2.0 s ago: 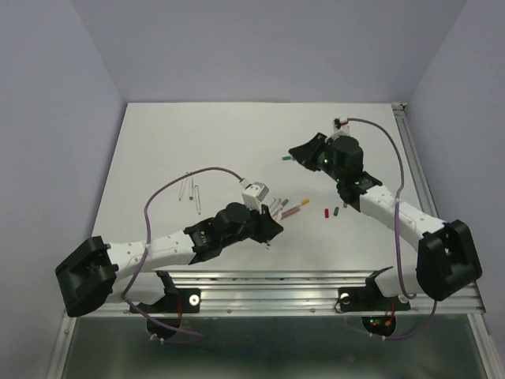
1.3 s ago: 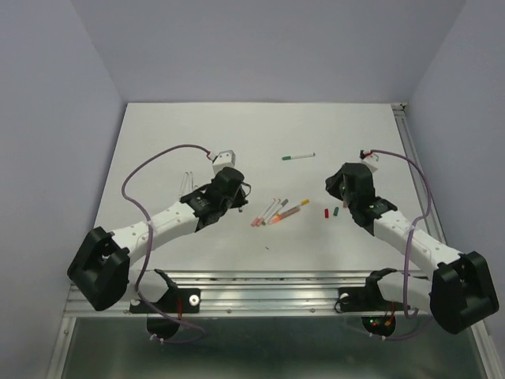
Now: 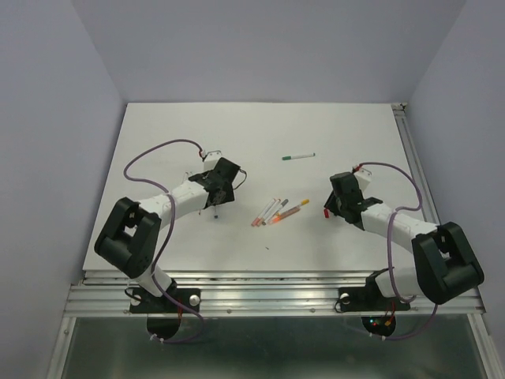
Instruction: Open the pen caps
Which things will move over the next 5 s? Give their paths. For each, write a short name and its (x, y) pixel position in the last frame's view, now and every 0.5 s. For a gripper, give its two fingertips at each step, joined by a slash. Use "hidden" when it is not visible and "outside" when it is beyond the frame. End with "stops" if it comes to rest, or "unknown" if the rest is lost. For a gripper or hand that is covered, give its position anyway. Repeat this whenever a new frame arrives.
white pen with pink end: (264, 212) (264, 212) (264, 212) (264, 212) (264, 212) (264, 212) (264, 212) (257, 206) (249, 188) stops
pink pen cap: (255, 222) (255, 222) (255, 222) (255, 222) (255, 222) (256, 222) (258, 223) (254, 218) (251, 201) (255, 205) hidden
robot's left gripper: (209, 199)/(225, 196) (226, 189)/(250, 188) (249, 194)/(272, 198) (250, 199)/(273, 206) (248, 200)/(271, 206) (261, 204)/(271, 207) (268, 205)/(268, 205) (256, 199)/(256, 199) (244, 177)/(244, 177) (247, 181)/(247, 181) (250, 181)/(250, 181)
robot's right gripper: (330, 201)/(339, 206) (326, 187)/(348, 199) (326, 188)/(349, 196) (325, 190)/(349, 198) (325, 190)/(349, 198) (325, 190)/(349, 198) (326, 190)/(350, 198) (320, 192)/(343, 197) (282, 210)/(297, 206) (252, 213)/(265, 209) (246, 210)/(250, 208)

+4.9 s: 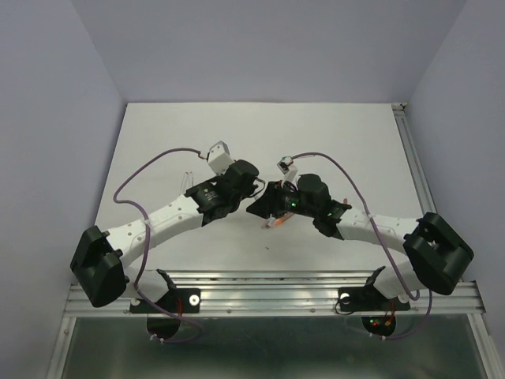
white pen with pink end: (252, 189) (252, 188) (227, 169) (214, 178) (209, 191) (205, 204) stops
robot's left gripper: (249, 181)/(249, 181) (248, 179)/(248, 179) (213, 154)/(213, 154) (212, 167)/(212, 167) (206, 189)/(206, 189) (200, 196)/(208, 195) (198, 175)/(223, 169) (215, 183)/(239, 179) (223, 188)/(247, 186) (234, 192)/(258, 193) (254, 190)/(278, 195)
robot's right gripper: (246, 210)/(252, 207) (248, 209)/(250, 209) (253, 236)/(254, 235) (281, 223)/(283, 223) (300, 215)/(303, 215) (307, 215)/(309, 215) (323, 217)/(325, 218) (334, 220)/(336, 220) (333, 221)/(338, 222) (325, 216)/(344, 221) (323, 195)/(349, 203)

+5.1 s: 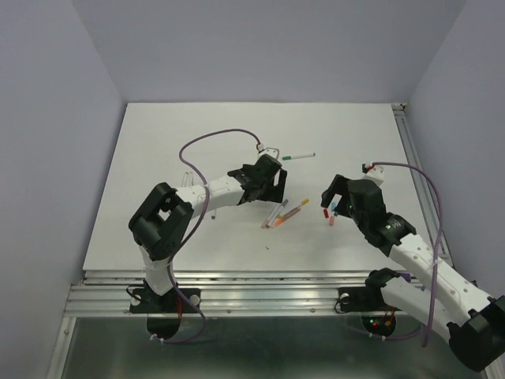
white pen with peach end: (271, 213) (271, 213) (271, 213) (271, 213) (267, 212) (255, 209) (248, 190) (258, 188) (260, 190) (247, 183) (219, 162)
peach pen cap: (264, 224) (264, 224) (264, 224) (264, 224) (261, 224) (252, 221) (251, 207) hidden hidden hidden hidden
robot's left gripper: (255, 191)/(279, 196) (256, 197)/(279, 204) (257, 201)/(279, 207) (263, 203)/(276, 207) (269, 206)/(271, 206) (251, 196)/(254, 196) (245, 179)/(248, 179) (254, 178)/(257, 177) (256, 180)/(259, 179) (251, 179)/(254, 178) (213, 157)/(215, 155)
robot's right gripper: (324, 193)/(349, 201) (323, 195)/(348, 203) (323, 195)/(347, 203) (322, 197)/(347, 204) (322, 197)/(347, 204) (308, 200)/(330, 201) (275, 216)/(287, 213) (251, 215)/(261, 212) (251, 212)/(253, 212) (252, 212)/(253, 212) (273, 248)/(274, 248)

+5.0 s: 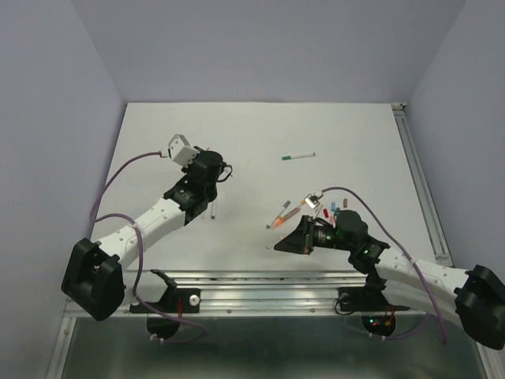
white pen with peach end: (219, 162) (226, 183) (224, 205) (224, 208) stops
robot's left gripper: (213, 157)/(215, 155) (222, 173)/(225, 173) (222, 196)/(225, 195) (222, 200)/(225, 200) (230, 196)/(246, 196) (236, 195)/(260, 196) (245, 195)/(269, 198) (264, 192)/(287, 198) (266, 195)/(289, 203) (266, 200)/(287, 208) (266, 209)/(283, 215)
robot's right gripper: (273, 248)/(274, 248) (281, 227)/(283, 227) (306, 214)/(308, 214) (316, 214)/(319, 214) (321, 215)/(324, 215) (321, 219)/(326, 220) (315, 216)/(336, 221) (314, 197)/(337, 202) stops

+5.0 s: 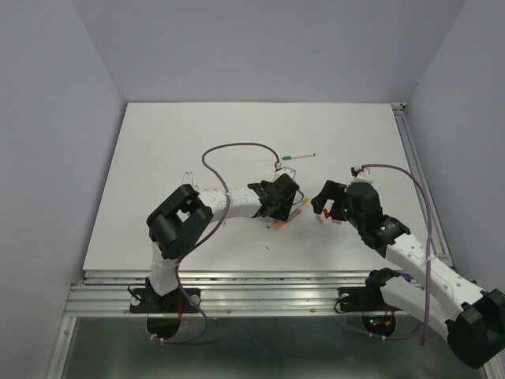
white pen with grey end: (279, 215) (277, 214) (275, 212) (272, 208) (275, 210) (282, 212) (287, 212) (289, 203) (293, 186) (295, 183) (293, 202)
orange pen: (288, 219) (295, 227) (295, 228) (296, 228) stops
robot's left gripper: (266, 209)/(283, 215) (268, 215)/(280, 220) (278, 216)/(278, 216) (271, 206)/(271, 206) (270, 211)/(270, 211) (284, 212)/(284, 212) (287, 215)/(287, 215) (287, 216)/(287, 216) (275, 243)/(275, 243) (260, 235)/(278, 241) (279, 206)/(302, 215)
robot's right gripper: (313, 199)/(336, 204) (313, 199)/(337, 204) (313, 199)/(337, 203) (311, 199)/(334, 203) (295, 196)/(310, 195) (282, 197)/(293, 198) (283, 195)/(289, 196) (284, 194)/(286, 194) (292, 164)/(295, 164) (294, 158)/(296, 158) (285, 186)/(287, 186)

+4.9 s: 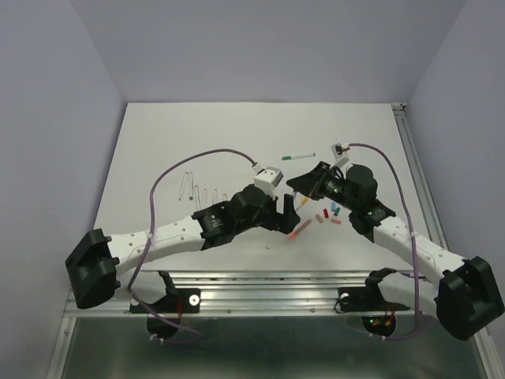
white pen with grey end: (294, 202) (291, 203) (278, 209) (256, 230) (237, 212) (234, 212) stops
robot's left gripper: (276, 210)/(299, 218) (294, 208)/(294, 209) (282, 216)/(284, 217) (262, 229)/(265, 230) (236, 214)/(239, 214) (230, 215)/(237, 214) (227, 212)/(245, 211) (252, 199)/(276, 203) (278, 198)/(300, 208) (283, 206)/(302, 216) (287, 206)/(295, 210)
robot's right gripper: (286, 182)/(287, 182) (286, 185)/(287, 185) (283, 172)/(285, 172) (309, 156)/(311, 157) (329, 198)/(331, 199) (327, 208)/(330, 209) (326, 209)/(332, 211) (320, 193)/(341, 200) (335, 178)/(357, 185) (337, 181)/(360, 190) (337, 181)/(360, 190)

